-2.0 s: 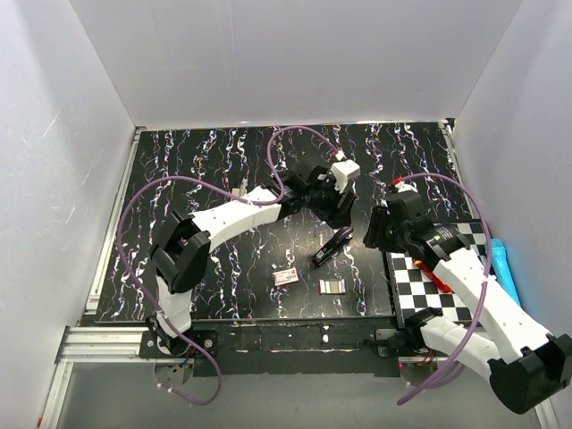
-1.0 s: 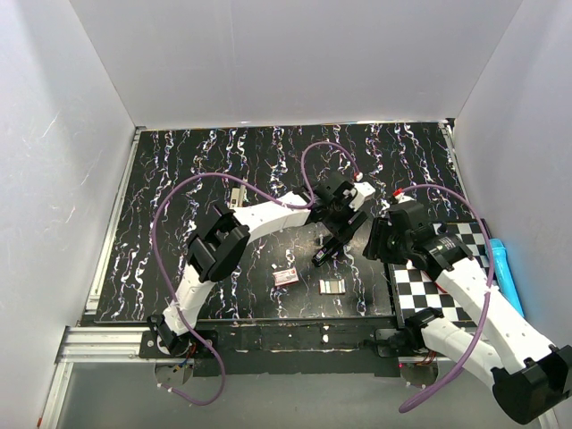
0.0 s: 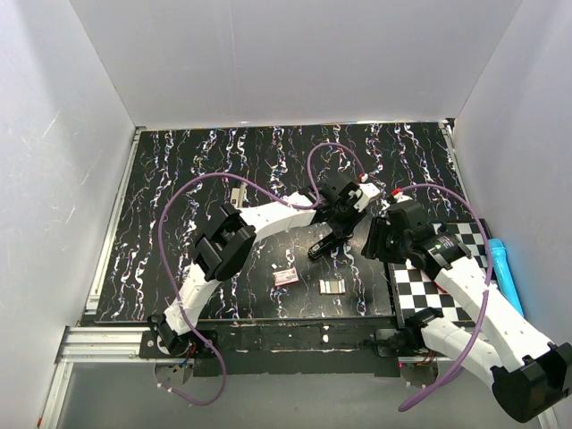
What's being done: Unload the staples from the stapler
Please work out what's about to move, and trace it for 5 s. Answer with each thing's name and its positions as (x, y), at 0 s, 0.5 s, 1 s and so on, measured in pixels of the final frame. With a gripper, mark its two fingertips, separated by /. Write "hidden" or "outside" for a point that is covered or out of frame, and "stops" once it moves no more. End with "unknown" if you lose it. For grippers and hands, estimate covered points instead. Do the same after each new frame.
black stapler: (329, 242) (337, 233) (333, 239) (321, 255) (310, 269) (306, 276) (305, 277) (302, 277) (298, 278) stops
robot's left gripper: (344, 227)/(350, 233) (337, 227)/(342, 234) (337, 216)/(341, 225) (319, 238)/(320, 248) (308, 250)/(307, 260) (306, 257)/(305, 266) (306, 255)/(305, 264) (306, 257)/(304, 266) (303, 257)/(301, 266) (298, 253)/(297, 263) (298, 253)/(297, 262)
robot's right gripper: (363, 251)/(379, 254) (367, 249)/(381, 250) (362, 234)/(373, 233) (350, 229)/(361, 222) (325, 236)/(332, 224) (311, 248)/(316, 235) (309, 260)/(313, 247) (305, 262)/(306, 257) (305, 266)/(305, 262) (320, 284)/(320, 280) (315, 278)/(316, 274)

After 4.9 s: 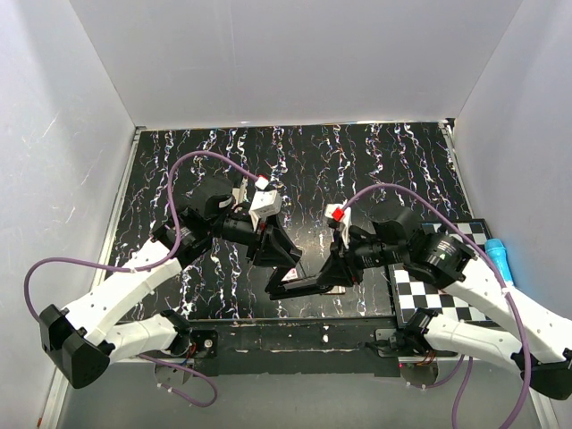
black stapler: (295, 281) (295, 277) (297, 273) (298, 266) (297, 259) (292, 252) (283, 248) (275, 241) (271, 231) (271, 213) (271, 210)
robot's left gripper: (298, 253)/(297, 262) (298, 251)/(297, 260) (300, 248)/(299, 258) (300, 242)/(300, 252) (299, 234)/(300, 243) (293, 226)/(297, 234) (282, 216)/(288, 223) (278, 206)/(285, 212) (274, 189)/(283, 193) (268, 172)/(278, 176) (267, 171)/(276, 174)
robot's right gripper: (316, 280)/(317, 276) (311, 271)/(313, 265) (313, 266)/(317, 255) (314, 241)/(314, 241) (305, 235)/(305, 235) (302, 228)/(302, 228) (301, 232)/(301, 232) (294, 233)/(294, 233) (289, 236)/(289, 236) (285, 242)/(285, 242) (302, 221)/(302, 221)

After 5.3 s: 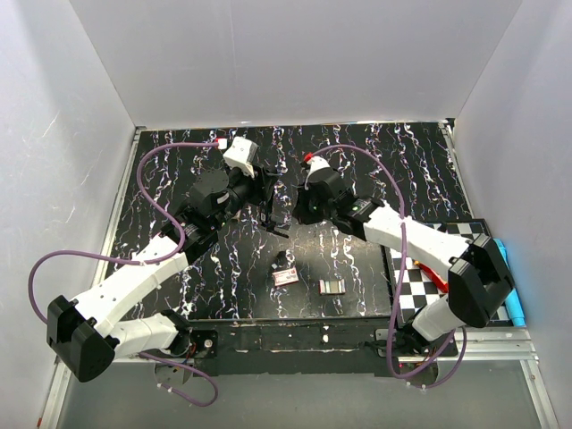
black stapler: (271, 208) (270, 208) (268, 213) (264, 218) (262, 217) (261, 207) (258, 202) (259, 205) (265, 214) (267, 222) (269, 228)
robot's left gripper: (267, 171)/(276, 174) (268, 166)/(278, 169) (271, 167)/(281, 171) (273, 161)/(283, 164) (273, 156)/(283, 159) (263, 153)/(273, 156) (251, 156)/(261, 160) (249, 158)/(259, 161) (249, 168)/(257, 172) (252, 189)/(260, 194) (262, 199)/(269, 204)
robot's right gripper: (294, 213)/(294, 213) (276, 215)/(276, 215) (273, 227)/(273, 227) (262, 231)/(262, 231) (258, 231)/(258, 231) (268, 226)/(268, 226) (301, 218)/(301, 218) (295, 251)/(295, 251) (283, 248)/(283, 248) (299, 225)/(299, 225) (296, 219)/(296, 219)

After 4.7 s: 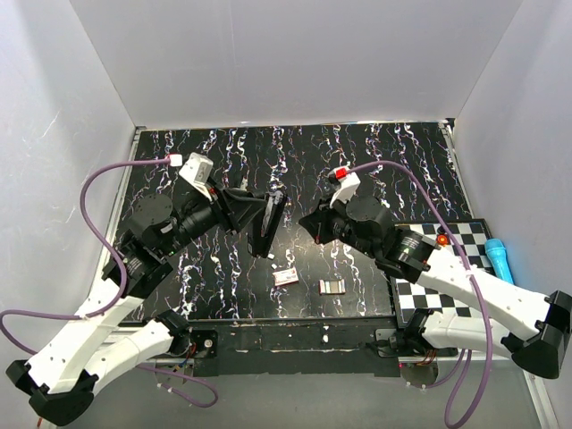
black stapler: (266, 224) (272, 234) (279, 252) (282, 259) (282, 261) (289, 268) (295, 253) (293, 221) (282, 199) (271, 178) (268, 184)
robot's left gripper: (258, 195)/(265, 200) (269, 205)/(275, 212) (280, 226)/(282, 237) (286, 233)/(287, 244) (291, 235)/(289, 246) (296, 249)/(293, 260) (300, 238)/(300, 249) (290, 186)/(297, 192) (275, 167)/(284, 170) (267, 161)/(275, 163) (264, 167)/(272, 168)
robot's right gripper: (300, 219)/(300, 219) (293, 226)/(293, 226) (300, 257)/(300, 257) (297, 265)/(297, 265) (287, 264)/(287, 264) (294, 276)/(294, 276) (305, 257)/(305, 257) (329, 226)/(330, 225) (330, 232)/(335, 229) (326, 233)/(331, 231) (321, 236)/(327, 234)

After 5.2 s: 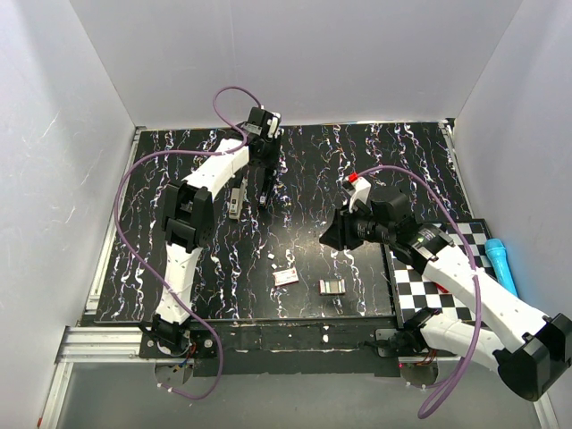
robot's left gripper: (263, 166)/(274, 167) (262, 169)/(278, 171) (260, 158)/(279, 163) (246, 194)/(264, 202) (227, 205)/(246, 216) stops
robot's right gripper: (320, 238)/(326, 235) (318, 239)/(327, 235) (320, 244)/(331, 239) (308, 254)/(320, 247) (281, 256)/(293, 248) (276, 264)/(289, 255) (269, 269)/(281, 260) (269, 269)/(281, 259) (269, 269)/(276, 263) (270, 267)/(273, 264) (272, 265)/(274, 264)

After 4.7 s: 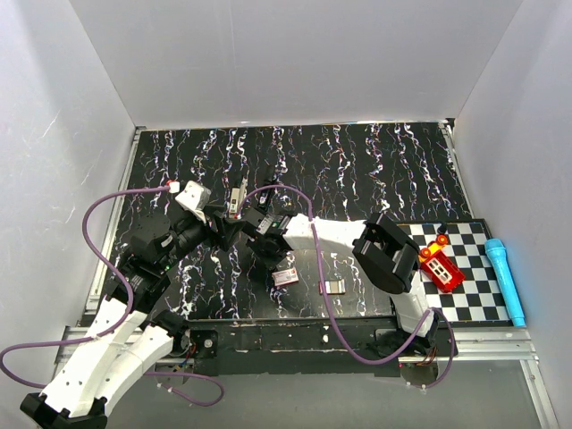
robot's right gripper: (271, 267)/(273, 265) (273, 258)/(275, 256) (310, 262)/(313, 261) (329, 274)/(331, 273) (334, 281)/(337, 280) (332, 281)/(334, 281) (332, 282)/(335, 282) (330, 283)/(337, 282) (323, 273)/(332, 272) (293, 266)/(306, 261) (270, 263)/(281, 251)

